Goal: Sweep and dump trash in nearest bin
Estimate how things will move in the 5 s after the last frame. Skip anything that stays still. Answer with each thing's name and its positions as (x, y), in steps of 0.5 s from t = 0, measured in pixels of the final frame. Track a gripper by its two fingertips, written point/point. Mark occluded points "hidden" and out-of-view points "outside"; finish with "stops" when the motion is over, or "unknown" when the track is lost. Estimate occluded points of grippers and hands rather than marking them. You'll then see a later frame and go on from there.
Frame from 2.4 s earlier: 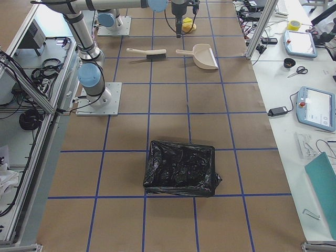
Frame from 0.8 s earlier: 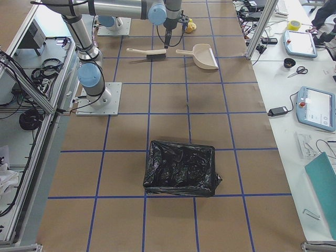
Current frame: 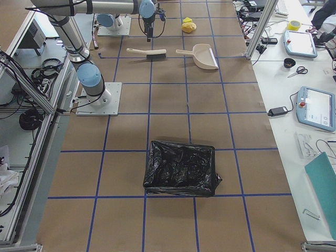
beige hand brush with dark bristles: (150, 53) (150, 53) (150, 53) (150, 53) (150, 53) (150, 53) (150, 53) (150, 52) (150, 52) (154, 50) (157, 48)
beige dustpan: (202, 56) (202, 56) (202, 56) (202, 56) (202, 56) (202, 56) (203, 55) (205, 54) (207, 52) (211, 32) (215, 11)
robot's left gripper: outside/(188, 2) (189, 13)/(191, 19) (187, 31)/(190, 39) (189, 43)/(190, 51) (184, 48)/(185, 56) (182, 51)/(183, 58) (181, 52)/(181, 57) (180, 54)/(180, 57) (184, 48)/(184, 51) (198, 25)/(197, 27) outside/(196, 0)
robot's right gripper: (146, 34)/(148, 42) (135, 44)/(138, 52) (132, 47)/(134, 55) (132, 46)/(135, 53) (132, 47)/(134, 54) (132, 47)/(134, 55) (132, 48)/(134, 55) (133, 52)/(133, 54) (133, 52)/(133, 54) (134, 51)/(134, 53) (138, 48)/(138, 50)

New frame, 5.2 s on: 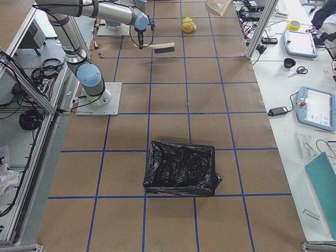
beige hand brush with dark bristles: (159, 47) (166, 44) (173, 38) (178, 33) (180, 30) (181, 30) (181, 30) (182, 28) (183, 24) (183, 20) (181, 17)
beige dustpan: (216, 4) (199, 1) (192, 4) (187, 7) (187, 9) stops
yellow sponge piece: (187, 21) (187, 21) (187, 21) (187, 21) (187, 21) (187, 21) (187, 21) (188, 20) (188, 16) (189, 14) (190, 14)
golden bread roll: (190, 26) (190, 26) (190, 26) (190, 26) (190, 26) (190, 26) (190, 26) (189, 24) (187, 20) (185, 17) (184, 16)
small yellowish food piece: (187, 29) (187, 29) (187, 29) (187, 29) (187, 29) (187, 29) (188, 29) (189, 28) (192, 24) (194, 21) (194, 19)
robot's right gripper: (141, 47)/(141, 49) (148, 44)/(148, 46) (156, 36)/(156, 38) (161, 28)/(161, 30) (165, 23)/(164, 25) (165, 24)/(164, 26) (167, 22)/(166, 24) (168, 21)/(166, 23) (165, 19)/(164, 21) stops

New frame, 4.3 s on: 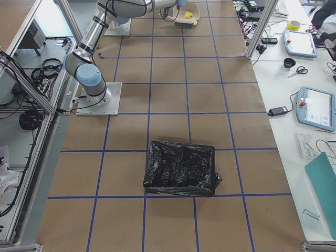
beige hand brush with dark bristles: (183, 21) (182, 18) (180, 15) (182, 17) (184, 20) (184, 20) (182, 23) (176, 32) (170, 42) (164, 52) (163, 52)
golden bread roll: (186, 18) (185, 17) (183, 15) (182, 13) (181, 10) hidden hidden hidden hidden hidden hidden
small yellowish food piece: (194, 22) (194, 20) (195, 18) (195, 16) (196, 14) hidden hidden hidden hidden hidden hidden
robot's right gripper: (164, 18)/(164, 20) (163, 18)/(165, 21) (163, 17)/(164, 19) (163, 14)/(164, 16) (167, 15)/(166, 18) (168, 15)/(167, 17) (165, 18)/(165, 20) (157, 31)/(157, 33) (149, 46)/(149, 48) (147, 50)/(147, 52) (145, 51)/(145, 53)

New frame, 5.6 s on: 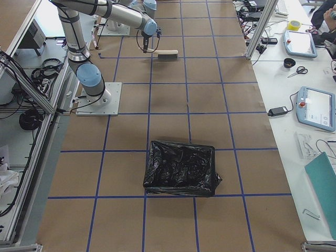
robot's right gripper: (145, 51)/(145, 53) (145, 51)/(145, 53) (145, 51)/(145, 53) (145, 51)/(145, 54) (145, 52)/(145, 54) (145, 49)/(145, 55) (146, 49)/(146, 55) (147, 48)/(147, 54) (158, 30)/(158, 38) (167, 14)/(168, 22) (176, 21)/(178, 30)

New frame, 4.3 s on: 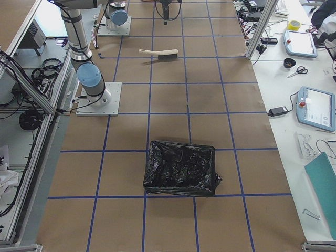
beige dustpan: hidden hidden (213, 6) (205, 23) (205, 34) (204, 42) (203, 48) (203, 54) (202, 55) stops
robot's left gripper: outside outside outside (184, 13)/(184, 16) (183, 25)/(182, 28) (185, 36)/(184, 38) (184, 43)/(183, 45) (182, 46)/(182, 48) (181, 47)/(181, 50) (180, 48)/(180, 51) (180, 44)/(180, 51)
robot's right gripper: (165, 17)/(165, 25) (174, 16)/(176, 25) (171, 28)/(173, 37) (173, 30)/(174, 40) stops

